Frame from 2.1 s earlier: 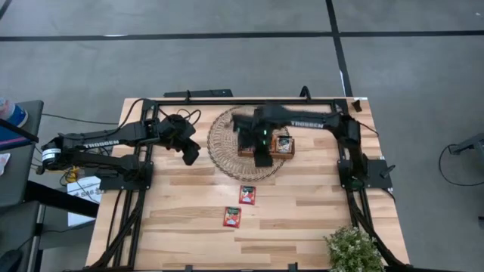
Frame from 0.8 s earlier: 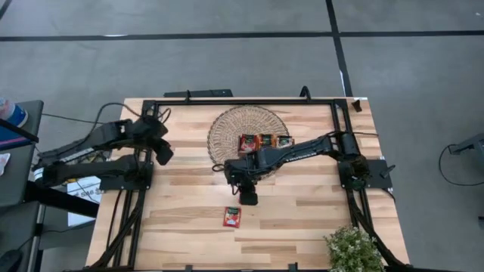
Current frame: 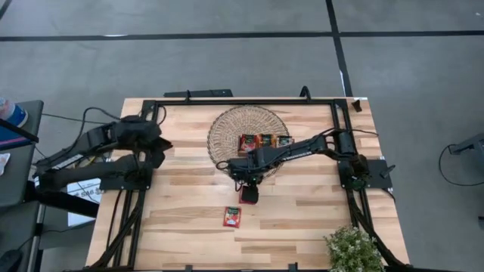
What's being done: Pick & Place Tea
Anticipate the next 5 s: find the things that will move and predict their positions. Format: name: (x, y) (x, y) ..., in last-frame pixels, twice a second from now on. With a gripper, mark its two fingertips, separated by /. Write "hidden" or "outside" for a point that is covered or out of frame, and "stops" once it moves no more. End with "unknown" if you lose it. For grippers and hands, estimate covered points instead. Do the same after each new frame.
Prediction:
robot's left gripper: (173, 144)/(173, 146) (163, 141)/(163, 143) (180, 145)/(180, 147) (184, 150)/(184, 152) stops
robot's right gripper: (247, 192)/(249, 183) (247, 193)/(249, 185) (248, 195)/(249, 187) (249, 200)/(251, 192) (247, 198)/(249, 192) (248, 195)/(250, 189) (248, 195)/(250, 188) (250, 197)/(252, 190) (252, 195)/(253, 192) (254, 194)/(254, 194) (256, 195)/(256, 195)

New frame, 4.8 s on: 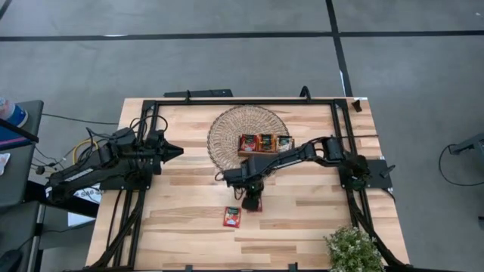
red tea packet: (254, 202) (253, 192) hidden hidden hidden hidden hidden hidden (249, 142) stops
robot's right gripper: (255, 196)/(255, 196) (253, 189)/(253, 189) (248, 157)/(248, 157) (251, 138)/(251, 138) (248, 142)/(248, 142) (250, 143)/(250, 143) (248, 146)/(248, 146) (245, 144)/(245, 144) (245, 142)/(245, 142) (246, 140)/(246, 140) (244, 136)/(244, 136)

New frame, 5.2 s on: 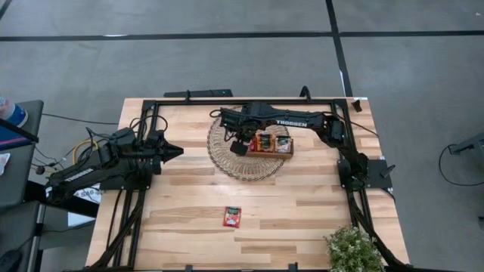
robot's right gripper: (243, 136)/(243, 136) (245, 135)/(245, 135) (245, 135)/(245, 135) (245, 138)/(245, 138) (245, 131)/(245, 131) (250, 137)/(250, 137) (247, 140)/(247, 140) (248, 141)/(248, 141) (247, 141)/(247, 141) (248, 145)/(248, 145) (249, 147)/(249, 147)

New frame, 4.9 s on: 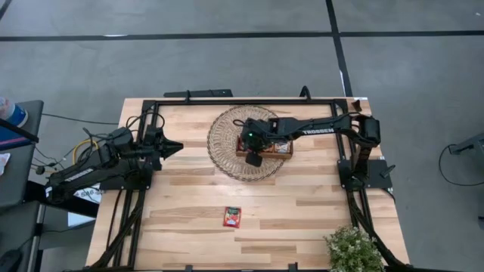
robot's right gripper: (248, 146)/(248, 146) (250, 149)/(251, 146) (240, 174)/(240, 168) (231, 216)/(231, 210) (230, 213)/(231, 208) (229, 214)/(230, 209) (228, 220)/(229, 208) (228, 214)/(229, 201) (233, 215)/(234, 203) stops

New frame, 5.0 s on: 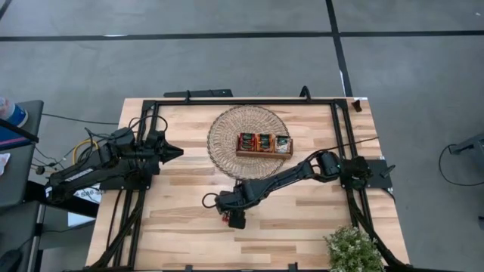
red tea packet: (231, 215) (236, 214) hidden hidden hidden hidden hidden hidden hidden hidden (244, 142)
robot's right gripper: (236, 213)/(238, 203) (244, 210)/(244, 210) (250, 191)/(250, 191) (245, 150)/(245, 150) (248, 141)/(248, 141) (247, 137)/(247, 137) (248, 139)/(248, 139) (247, 138)/(247, 138) (245, 139)/(245, 139) (246, 142)/(246, 142) (247, 144)/(247, 144)

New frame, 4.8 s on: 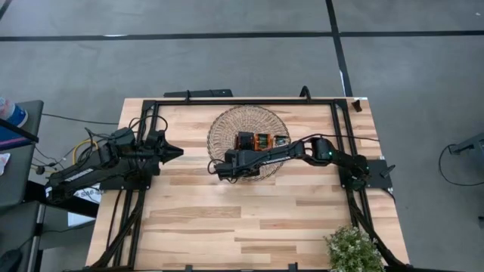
robot's left gripper: (184, 151)/(184, 153) (184, 151)/(184, 153) (184, 151)/(184, 152) (184, 150)/(184, 152) (184, 150)/(184, 152) (183, 153)/(183, 155) (178, 157)/(177, 159) (191, 158)/(190, 160) (178, 154)/(177, 156) (187, 157)/(187, 159) (189, 159)/(189, 161)
robot's right gripper: (247, 144)/(247, 144) (248, 145)/(248, 142) (248, 144)/(248, 137) (250, 131)/(251, 127) (255, 141)/(255, 141) (271, 159)/(271, 159) (293, 155)/(293, 155) (307, 149)/(307, 149) (309, 150)/(309, 150) (306, 155)/(306, 155) (310, 159)/(310, 159)

